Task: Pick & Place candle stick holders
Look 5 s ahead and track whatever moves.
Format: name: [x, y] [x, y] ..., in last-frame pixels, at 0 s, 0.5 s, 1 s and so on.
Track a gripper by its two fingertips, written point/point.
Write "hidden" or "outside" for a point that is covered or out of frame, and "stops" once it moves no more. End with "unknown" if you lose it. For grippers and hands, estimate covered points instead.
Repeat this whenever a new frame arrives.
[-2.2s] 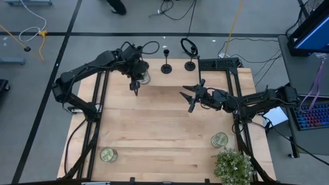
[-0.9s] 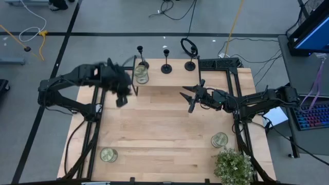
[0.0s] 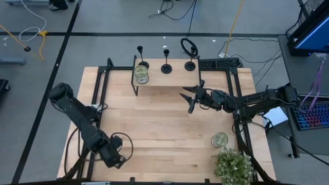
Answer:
robot's left gripper: [113, 159]/[115, 161] [111, 161]/[114, 163] [112, 163]/[114, 165] [109, 156]/[113, 160] [107, 158]/[110, 161] [118, 153]/[118, 153] [136, 136]/[136, 136] [155, 104]/[155, 104] [164, 82]/[164, 82] [163, 79]/[163, 80] [166, 76]/[166, 79]
robot's right gripper: [180, 93]/[182, 88] [180, 93]/[182, 87] [180, 93]/[182, 87] [180, 93]/[182, 87] [180, 93]/[182, 87] [180, 93]/[182, 87] [180, 93]/[182, 88] [187, 95]/[189, 90] [187, 95]/[189, 90] [187, 95]/[189, 90] [186, 102]/[188, 95]

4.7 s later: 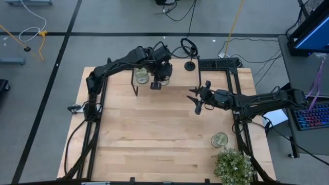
green candle in glass holder: [220, 140] [220, 140] [220, 140] [220, 140] hidden hidden [197, 132] [191, 100] [190, 77] [191, 74] [193, 77]
robot's left gripper: [165, 78]/[165, 80] [166, 76]/[166, 79] [157, 79]/[157, 82] [156, 85]/[156, 88] [160, 88]/[159, 91] [160, 88]/[159, 91] [153, 85]/[153, 88] [148, 81]/[148, 84] [142, 73]/[142, 77] [138, 66]/[138, 69] [137, 65]/[138, 68]
robot's right gripper: [187, 95]/[189, 90] [186, 108]/[187, 100] [195, 124]/[195, 116] [207, 138]/[209, 132] [215, 144]/[218, 139] [214, 142]/[216, 139] [207, 139]/[207, 138] [188, 105]/[188, 105] [192, 80]/[192, 80] stops

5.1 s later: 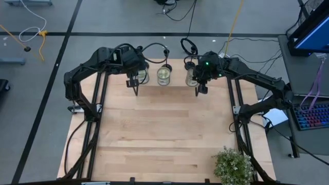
robot's left gripper: [137, 65]/[138, 68] [137, 65]/[138, 68] [137, 66]/[138, 69] [138, 67]/[139, 70] [119, 68]/[119, 71] [112, 79]/[113, 82] [126, 92]/[126, 95] [131, 97]/[131, 100] [131, 99]/[132, 102] stops
robot's right gripper: [192, 79]/[192, 78] [192, 77]/[192, 76] [201, 79]/[201, 78] [197, 77]/[197, 76] [203, 81]/[203, 80] [205, 88]/[205, 87] [205, 93]/[205, 91] [207, 95]/[207, 94] [208, 97]/[208, 96] [207, 99]/[207, 98] [207, 100]/[207, 99]

